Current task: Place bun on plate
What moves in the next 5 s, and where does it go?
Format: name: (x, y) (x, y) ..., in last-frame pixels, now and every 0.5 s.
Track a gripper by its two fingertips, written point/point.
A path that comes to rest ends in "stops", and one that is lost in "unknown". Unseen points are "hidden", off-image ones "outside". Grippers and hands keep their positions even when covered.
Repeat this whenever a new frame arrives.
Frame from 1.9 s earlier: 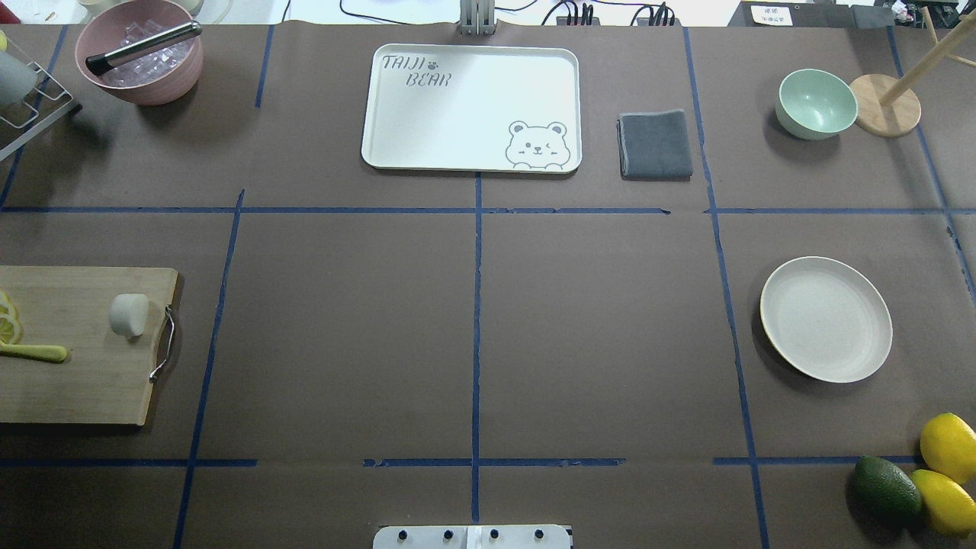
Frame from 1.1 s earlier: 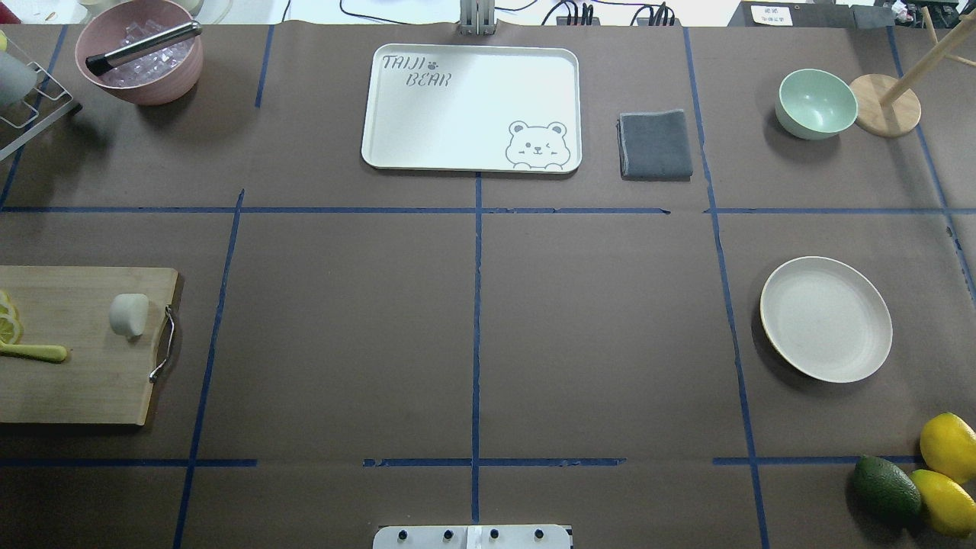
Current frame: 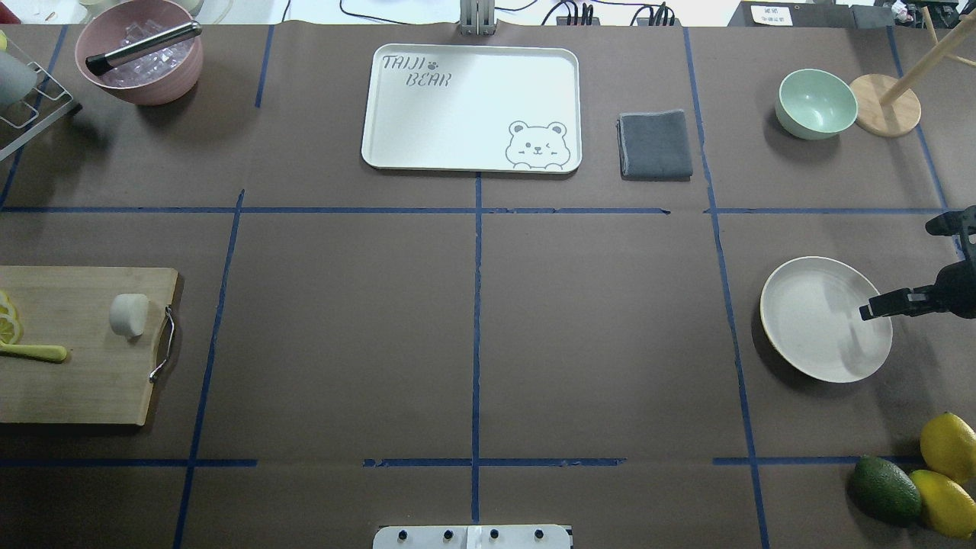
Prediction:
white round plate: (825, 319) (819, 318) (813, 317) (706, 272) (562, 251) (495, 288) (468, 308) stops
robot's right gripper: (864, 312)/(909, 308) (867, 315)/(888, 313) (860, 305)/(864, 305) (750, 243)/(752, 243) (576, 265)/(579, 265) (525, 306)/(531, 307) (508, 298)/(540, 302) (569, 265)/(628, 271) (756, 249)/(819, 236) outside outside

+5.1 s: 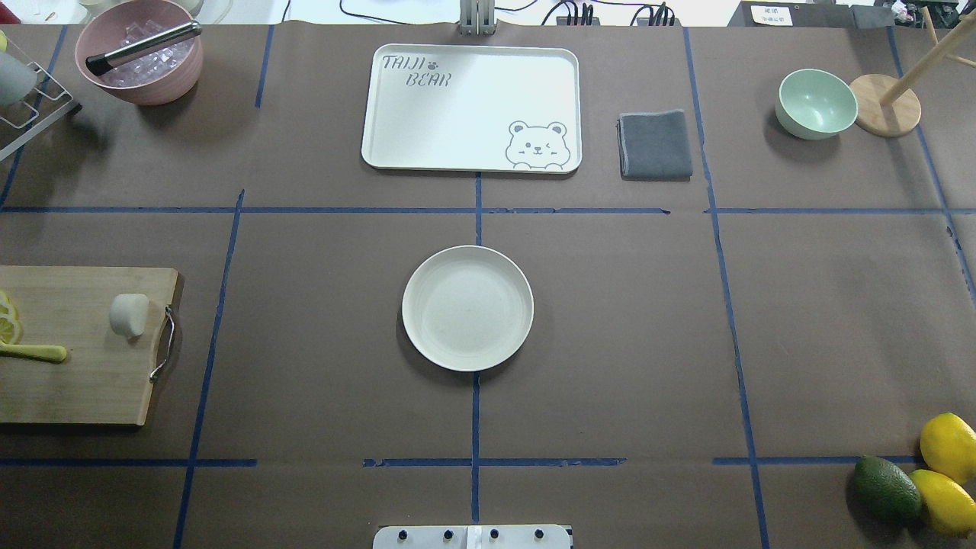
white bun: (130, 314) (130, 314) (130, 314) (130, 314) (130, 314) (127, 314) (226, 303) (382, 314) (469, 324) (487, 327) (488, 328)
robot's left gripper: outside outside (8, 250)/(64, 258) (83, 291)/(138, 295) (104, 308)/(152, 312) (130, 309)/(142, 310) (217, 295)/(231, 295) (384, 310)/(399, 309) (470, 322)/(490, 319) (452, 307)/(508, 302) (383, 283)/(442, 286)

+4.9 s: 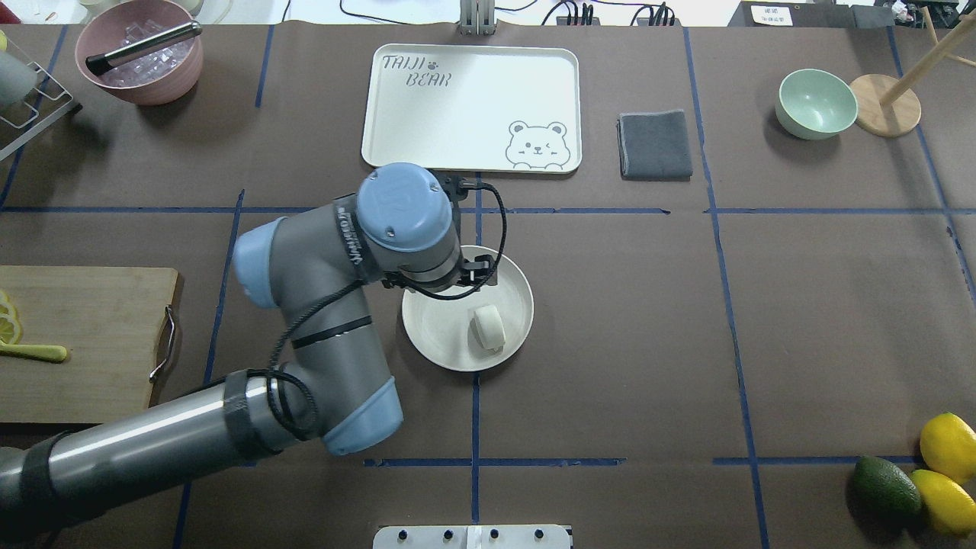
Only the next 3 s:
robot's left gripper: (417, 288)/(475, 287) (267, 265)/(326, 281) (34, 218)/(91, 245) outside outside outside outside

